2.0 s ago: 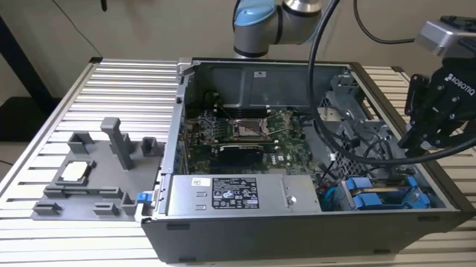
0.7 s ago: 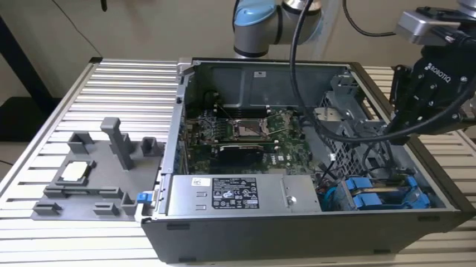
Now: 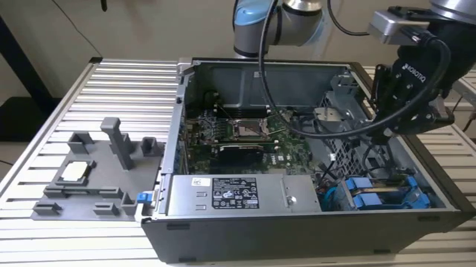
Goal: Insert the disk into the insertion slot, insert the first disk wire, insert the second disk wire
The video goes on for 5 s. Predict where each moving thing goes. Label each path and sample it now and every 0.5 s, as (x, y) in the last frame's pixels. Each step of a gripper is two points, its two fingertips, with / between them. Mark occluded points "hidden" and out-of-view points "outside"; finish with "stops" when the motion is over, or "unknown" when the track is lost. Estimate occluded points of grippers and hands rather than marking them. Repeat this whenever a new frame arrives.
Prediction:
gripper: (372, 134)/(378, 142) (364, 134)/(369, 142) (364, 134)/(369, 142) (362, 134)/(367, 142) (367, 135)/(373, 142) (368, 135)/(374, 142) (360, 135)/(365, 142) (354, 135)/(359, 142) stops

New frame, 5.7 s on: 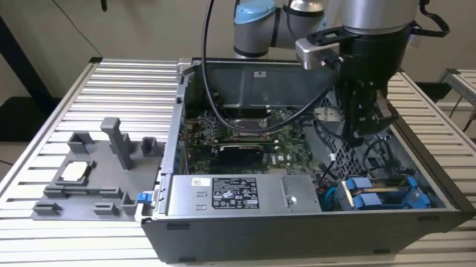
black disk cable with white tag: (335, 159) (335, 159) (335, 159) (335, 159) (335, 159) (335, 159) (336, 160) (339, 161) (341, 164) (344, 167) (347, 169)
gripper: (350, 137)/(355, 144) (350, 138)/(355, 144) (349, 138)/(355, 145) (351, 140)/(353, 143) (351, 140)/(353, 143) (351, 141)/(353, 143) (352, 142)/(354, 144) (357, 146)/(359, 149) (363, 151)/(366, 154) (370, 157)/(372, 160) (376, 163)/(379, 165)

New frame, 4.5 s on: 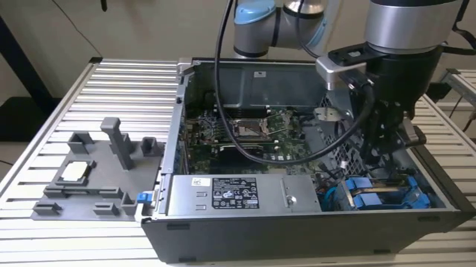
black disk cable with white tag: (344, 167) (347, 169) (350, 172) stops
gripper: (370, 157)/(372, 160) (376, 163)/(379, 165) (382, 169)/(385, 172) (386, 174)/(388, 177) (384, 172)/(387, 176) (381, 169)/(383, 172) (379, 167)/(381, 170) (377, 164)/(379, 168) (378, 164)/(380, 167) (380, 165)/(382, 168) (383, 165)/(385, 169)

